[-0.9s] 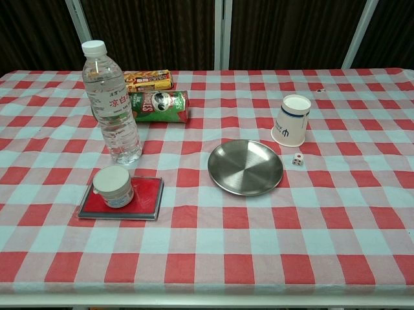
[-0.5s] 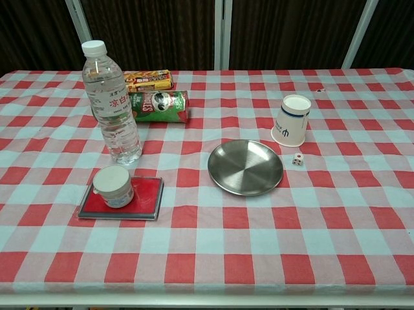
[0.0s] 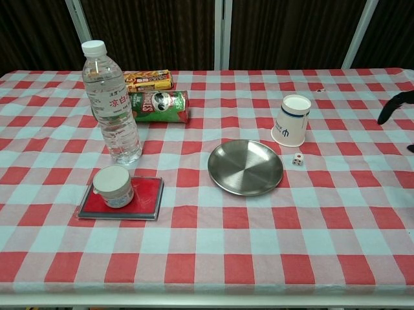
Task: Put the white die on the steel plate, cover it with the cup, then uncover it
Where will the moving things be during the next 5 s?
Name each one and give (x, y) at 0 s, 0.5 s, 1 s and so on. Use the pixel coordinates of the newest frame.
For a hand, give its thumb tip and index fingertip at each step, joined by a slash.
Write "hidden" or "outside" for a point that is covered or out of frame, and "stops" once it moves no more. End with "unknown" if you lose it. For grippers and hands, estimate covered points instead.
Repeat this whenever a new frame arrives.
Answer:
white die: (298, 159) (298, 159) (298, 159) (288, 153) (259, 163) (249, 166) (248, 166) (248, 166) (248, 166) hidden hidden
white paper cup: (291, 121) (291, 121) (291, 121) (291, 121) (291, 121) (291, 121) (291, 121) (291, 121) (287, 115) (254, 147) (250, 150)
robot hand: (408, 148)/(380, 122) (320, 158)/(305, 145) (306, 163)/(295, 153) (292, 158)/(282, 149) (264, 166)/(251, 153) (306, 113)/(300, 103) (321, 116)/(314, 88) (300, 124)/(294, 88) (283, 113)/(277, 98) (254, 151)/(239, 131) (247, 153)/(235, 134)

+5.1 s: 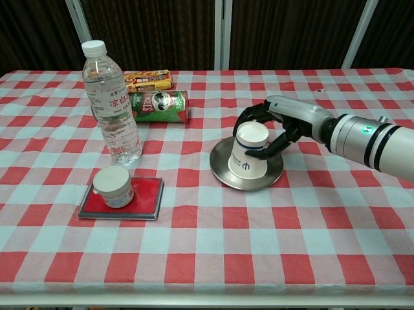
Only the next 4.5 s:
white paper cup: (249, 150) (244, 155) (244, 156) (245, 153) (247, 153) (246, 157) (245, 155) (254, 132) (301, 119) (310, 129)
robot hand: (246, 152)/(235, 134) (242, 159)/(228, 139) (242, 160)/(228, 140) (245, 156)/(230, 137) (246, 156)/(232, 138) (245, 161)/(230, 143) (244, 159)/(229, 140) (253, 135)/(239, 117) (305, 121)/(292, 90) (320, 130)/(305, 85)

